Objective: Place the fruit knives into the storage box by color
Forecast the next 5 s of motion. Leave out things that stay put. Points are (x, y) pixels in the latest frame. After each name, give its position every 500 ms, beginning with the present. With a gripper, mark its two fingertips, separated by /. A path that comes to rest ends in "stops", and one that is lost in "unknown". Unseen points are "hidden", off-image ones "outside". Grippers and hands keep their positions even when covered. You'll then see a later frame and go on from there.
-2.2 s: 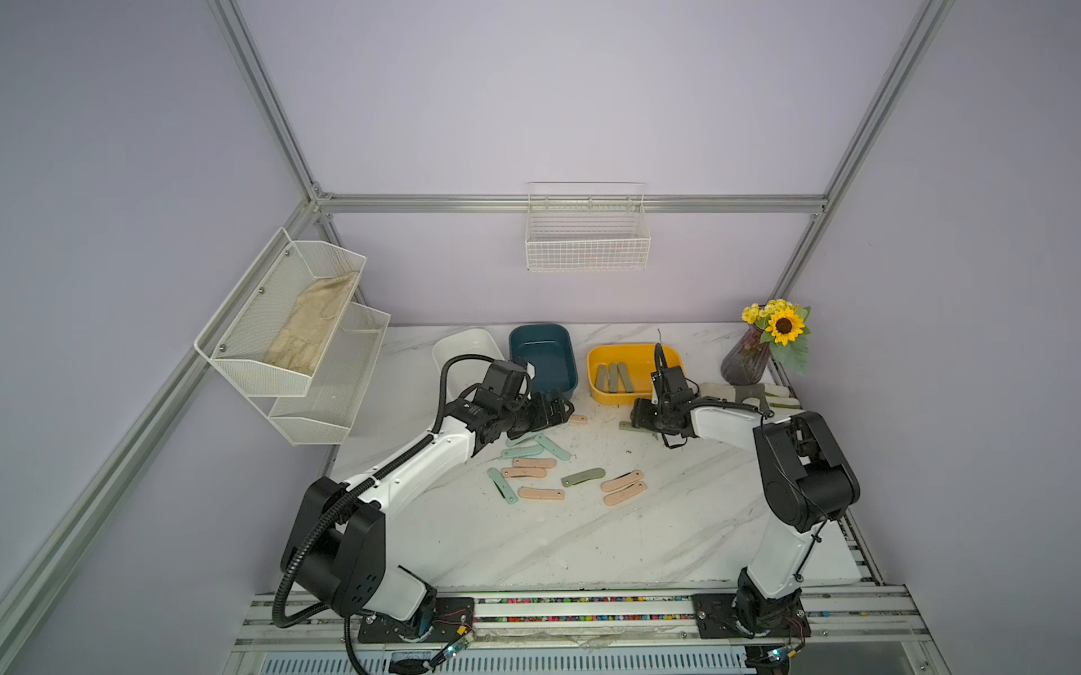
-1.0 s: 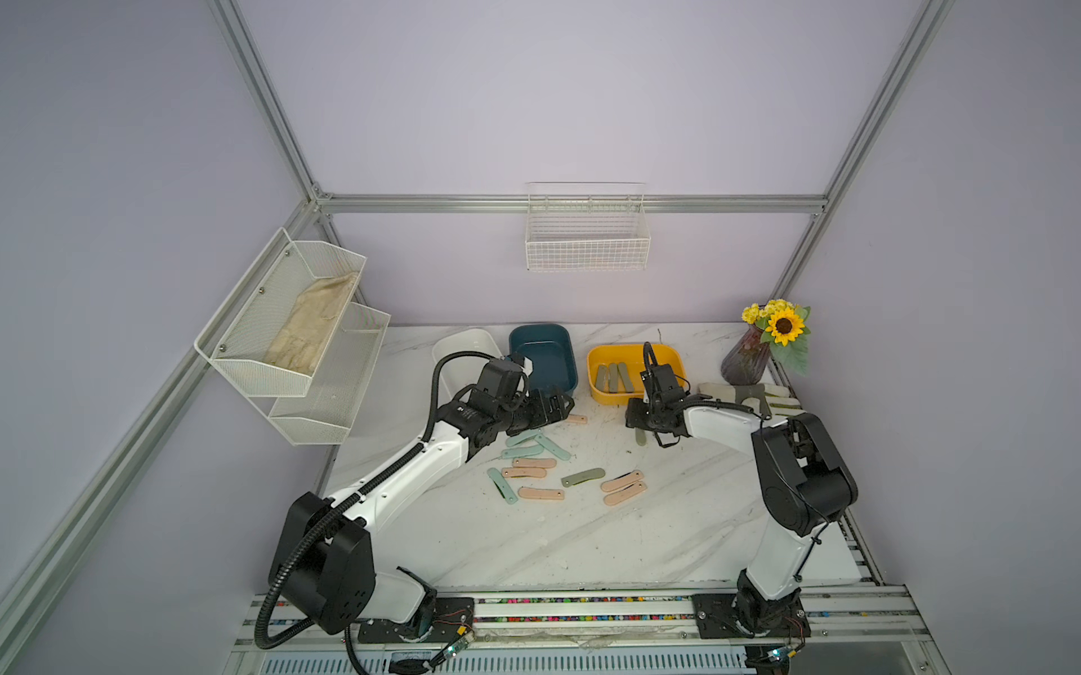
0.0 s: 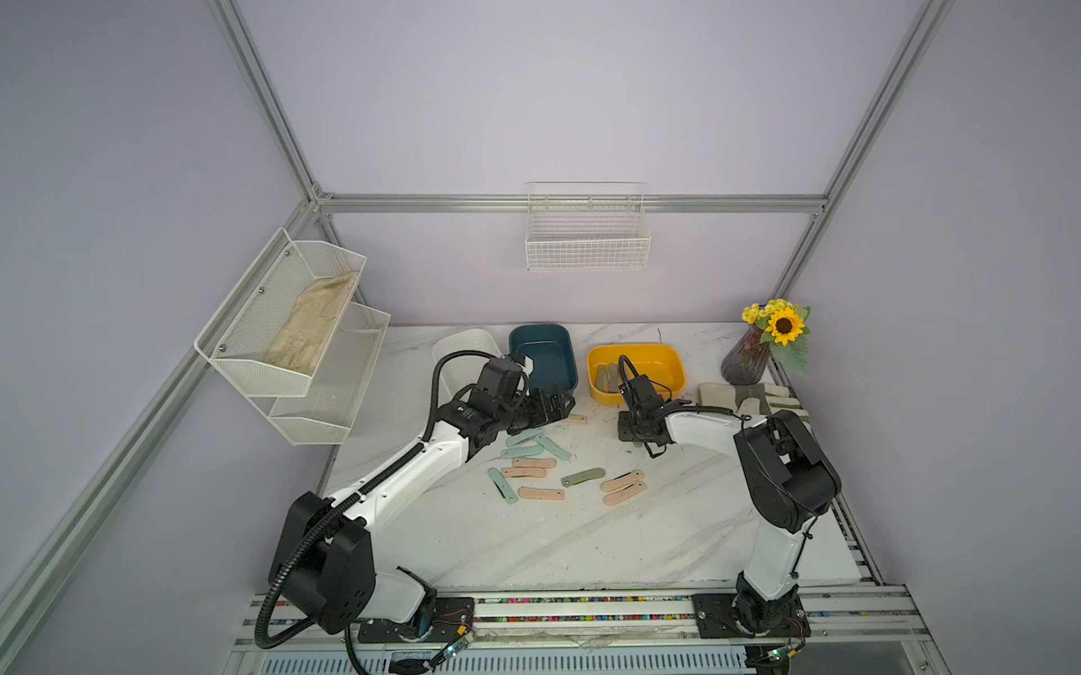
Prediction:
olive green fruit knife: hidden hidden (635, 435) hidden hidden hidden (637, 375) stops
robot's left gripper: (539, 414)/(574, 402) (541, 413)/(576, 400) (542, 415)/(577, 402) (554, 400)/(588, 386) (560, 395)/(595, 383) (557, 395)/(591, 383) (558, 395)/(592, 384) (558, 396)/(592, 384) (542, 406)/(577, 394) (518, 415)/(554, 401) (516, 414)/(552, 400)
robot's right gripper: (624, 428)/(639, 429) (628, 427)/(635, 428) (625, 422)/(632, 422) (623, 399)/(630, 400) (632, 361)/(639, 362) (635, 364)/(641, 365) (630, 368)/(636, 369) (627, 355)/(642, 357) (621, 370)/(638, 371) (575, 452)/(598, 444) (571, 478)/(600, 463)

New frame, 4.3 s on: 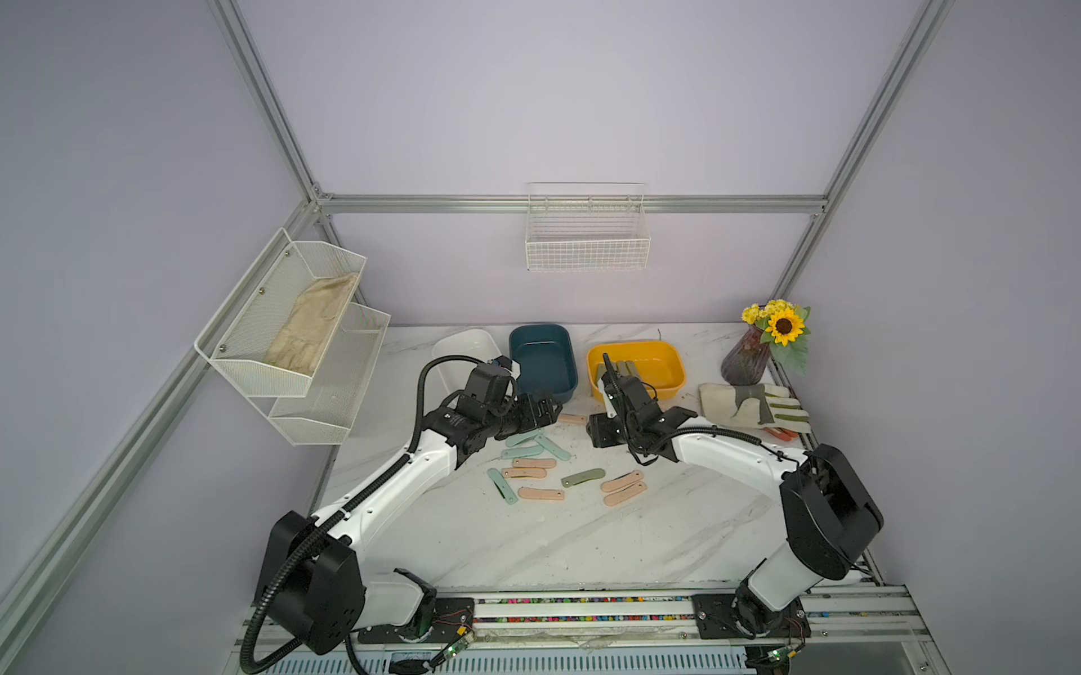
olive green fruit knife: (583, 478) (583, 478) (583, 478) hidden hidden (603, 457) (602, 457) hidden hidden hidden hidden
robot's right gripper: (588, 428)/(609, 424) (568, 471)/(597, 458) (576, 488)/(604, 471) (581, 471)/(609, 456) (587, 457)/(612, 448) (593, 446)/(608, 442) (594, 447)/(609, 444) (588, 456)/(602, 452) (591, 459)/(604, 455) stops

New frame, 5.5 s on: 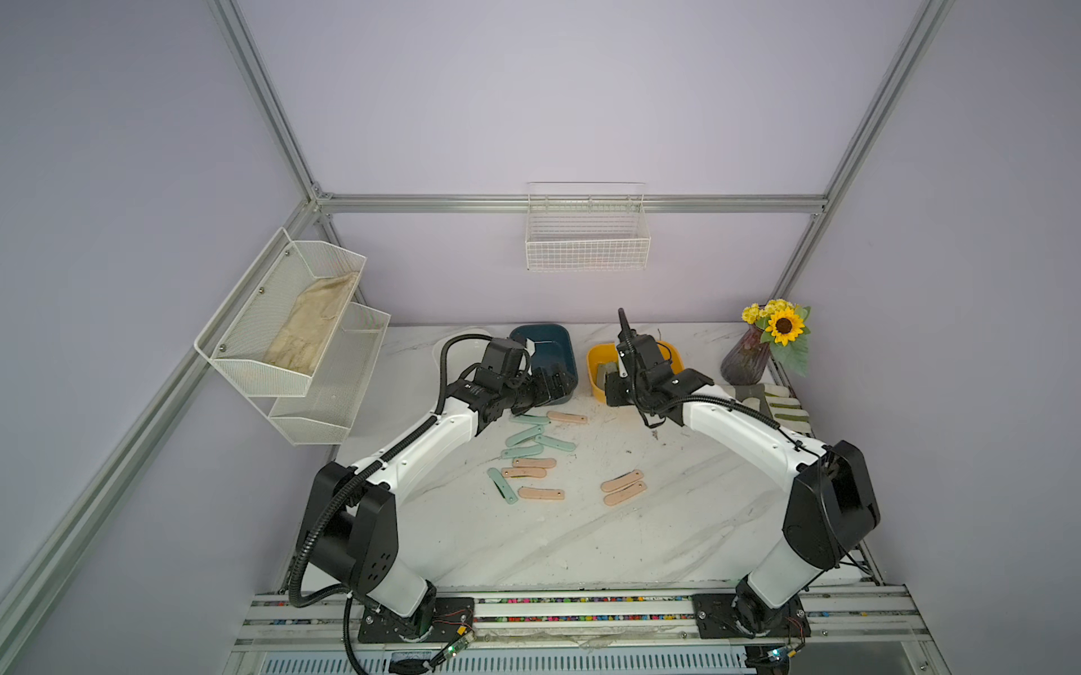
yellow storage box: (635, 371) (635, 371) (635, 371) (635, 371) (635, 370) (635, 370) (635, 370) (637, 368) (641, 367) (662, 362) (673, 358)
robot's right gripper: (610, 384)/(618, 384) (647, 357)/(654, 357) (645, 362)/(651, 362) (640, 364)/(646, 364) (638, 364)/(646, 363) (636, 352)/(652, 352) (617, 344)/(639, 343) (576, 381)/(601, 374) (581, 379)/(605, 373) (613, 369)/(634, 366) (623, 363)/(645, 362)

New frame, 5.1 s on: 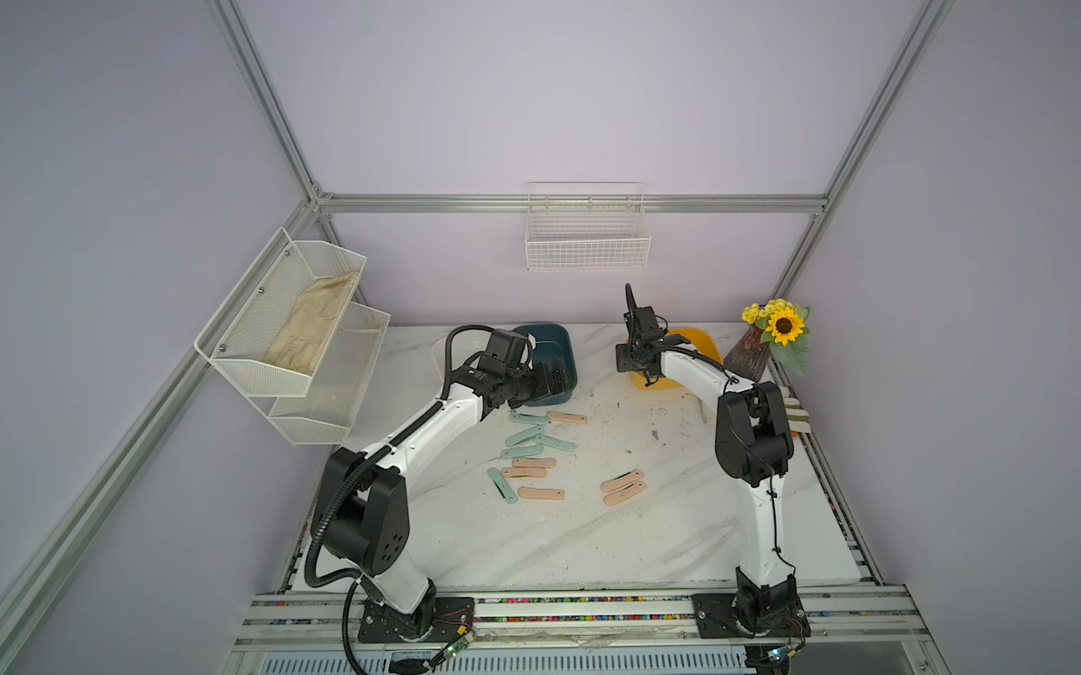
dark teal storage box: (544, 363) (541, 363) (534, 371) (561, 376) (561, 378) (562, 373) (570, 370) (583, 367) stops
robot's left gripper: (537, 392)/(573, 379) (551, 390)/(585, 381) (575, 390)/(609, 383) (607, 383)/(639, 375) (583, 349)/(615, 339) (519, 350)/(552, 335) (511, 355)/(543, 339) (517, 356)/(549, 341) (544, 378)/(575, 365) (562, 363)/(593, 353) (562, 368)/(594, 359)
robot's right gripper: (621, 358)/(643, 356) (625, 366)/(649, 367) (632, 379)/(656, 380) (634, 379)/(658, 380) (595, 385)/(620, 382) (543, 404)/(568, 394) (552, 403)/(576, 392) (587, 400)/(612, 390) (583, 380)/(611, 372) (605, 385)/(634, 381) (612, 387)/(641, 384)

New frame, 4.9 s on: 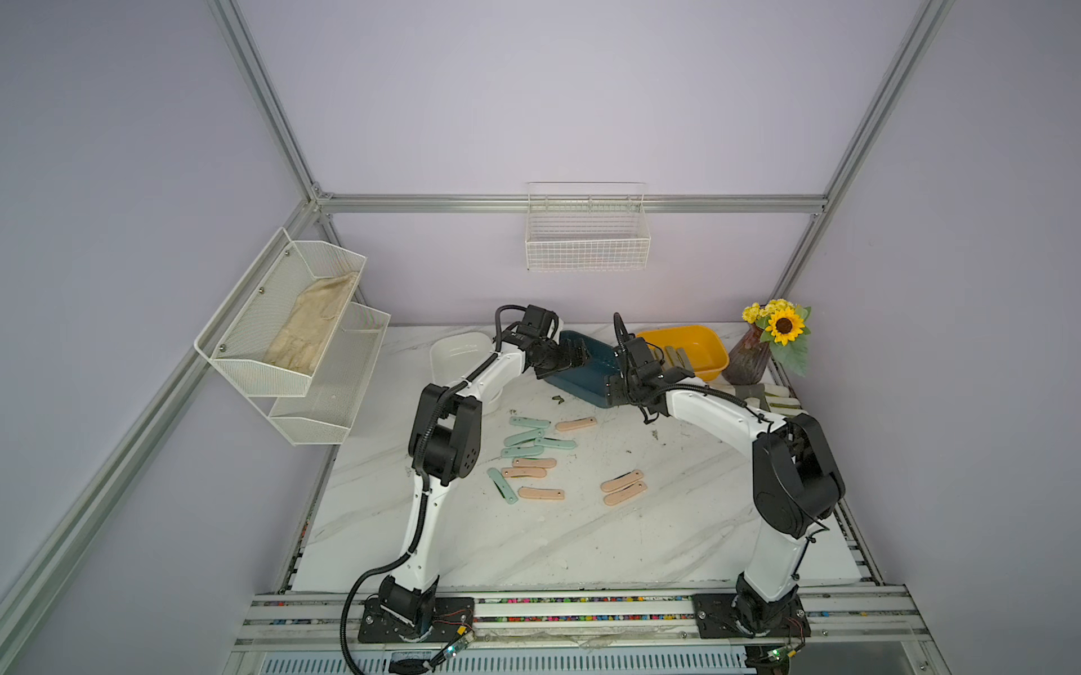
robot's left gripper: (562, 368)/(593, 359) (570, 369)/(602, 362) (551, 353)/(588, 345) (526, 388)/(562, 379) (533, 373)/(568, 363) (529, 367)/(564, 356) (525, 381)/(559, 371) (528, 389)/(562, 376) (536, 411)/(571, 396) (551, 414)/(586, 399) (533, 380)/(569, 363)
robot's right gripper: (610, 387)/(639, 384) (616, 383)/(645, 381) (617, 383)/(646, 381) (619, 388)/(647, 387) (620, 392)/(648, 391) (621, 392)/(649, 391) (622, 390)/(650, 390) (619, 386)/(647, 385) (616, 384)/(643, 385) (614, 388)/(640, 389) (572, 415)/(597, 414)

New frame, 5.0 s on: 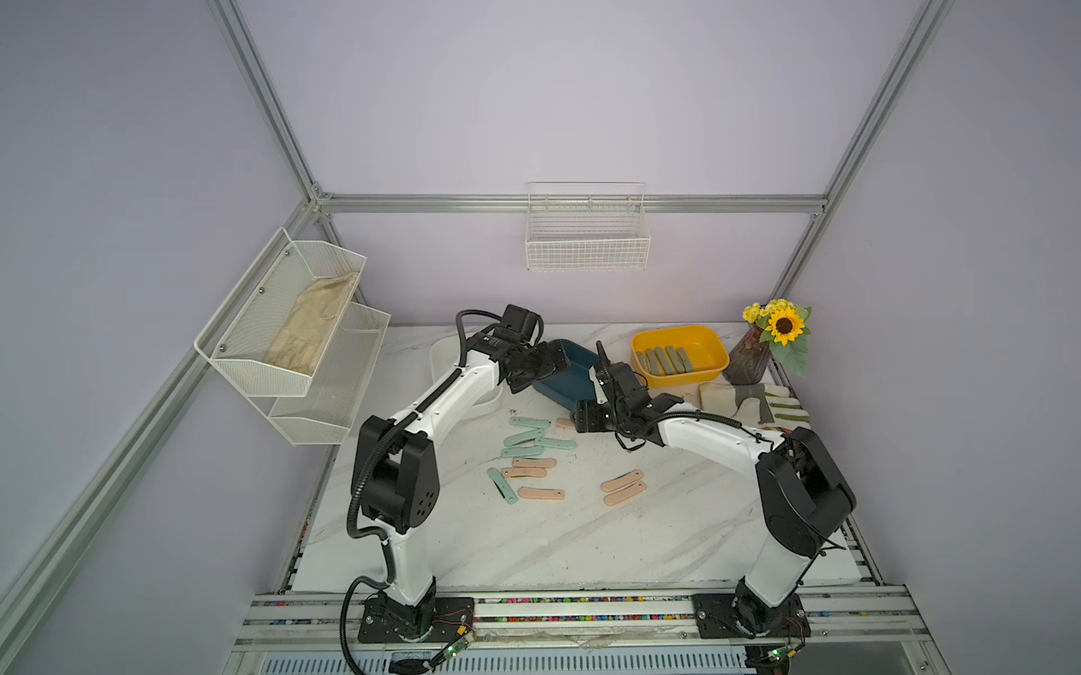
robot's left gripper: (533, 380)/(569, 363) (505, 393)/(540, 373) (506, 400)/(540, 379) (508, 401)/(542, 380) (510, 400)/(544, 380) (512, 405)/(545, 385) stops
robot's right gripper: (572, 415)/(597, 414) (554, 417)/(579, 417) (578, 390)/(602, 393) (580, 399)/(603, 400) (567, 412)/(590, 410) (560, 428)/(582, 424) (561, 434)/(579, 430) (565, 432)/(576, 429) (567, 430)/(575, 428) (563, 423)/(571, 421) (560, 416)/(567, 414)

